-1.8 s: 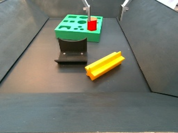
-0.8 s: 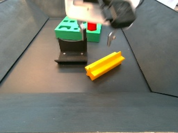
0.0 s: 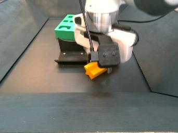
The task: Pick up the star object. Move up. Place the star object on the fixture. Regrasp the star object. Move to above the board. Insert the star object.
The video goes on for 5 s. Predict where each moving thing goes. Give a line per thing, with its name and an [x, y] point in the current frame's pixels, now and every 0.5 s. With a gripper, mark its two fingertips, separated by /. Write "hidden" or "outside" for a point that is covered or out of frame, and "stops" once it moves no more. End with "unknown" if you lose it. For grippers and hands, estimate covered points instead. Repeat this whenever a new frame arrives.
yellow star peg: [104, 65] [104, 65] [104, 65] [104, 64] [102, 62] [102, 56] [102, 48] [103, 37] [98, 25] [93, 13] [88, 1]
gripper: [90, 62]/[108, 70] [91, 64]/[108, 72] [95, 64]/[112, 73] [100, 65]/[107, 69] [98, 64]/[105, 68] [97, 59]/[105, 63] [98, 51]/[106, 55] [98, 38]/[108, 42] [100, 23]/[111, 27] [91, 11]/[102, 13] [81, 7]/[93, 7]

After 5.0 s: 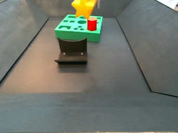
yellow star peg: [88, 1] [79, 4] [72, 8] [70, 12] [71, 21] [72, 37] [71, 40] stops
gripper: [81, 7]/[93, 7] [73, 7]/[85, 6] [66, 13]/[77, 13] [66, 12]/[77, 13] [67, 21]/[77, 21] [67, 39]/[76, 38] [67, 44]/[76, 43] [61, 41]/[81, 41] [58, 27]/[80, 27] [56, 13]/[79, 13] outside

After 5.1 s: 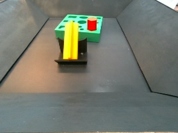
yellow star peg: [71, 41] [71, 41] [71, 41] [71, 41] [71, 41] [71, 41] [71, 41] [71, 40] [71, 39] [67, 28] [63, 13]
gripper: outside outside outside outside outside outside [59, 6]/[82, 4] [62, 24]/[82, 22] [68, 33]/[77, 33] [63, 20]/[72, 20] [58, 2]/[69, 3]

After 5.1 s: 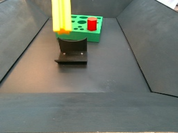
yellow star peg: [62, 10] [71, 0] [90, 0] hidden hidden [96, 0] [95, 2] [94, 6] [93, 8] [92, 10] [92, 14]
gripper: outside outside outside outside outside outside outside outside outside outside [90, 7]/[95, 8]

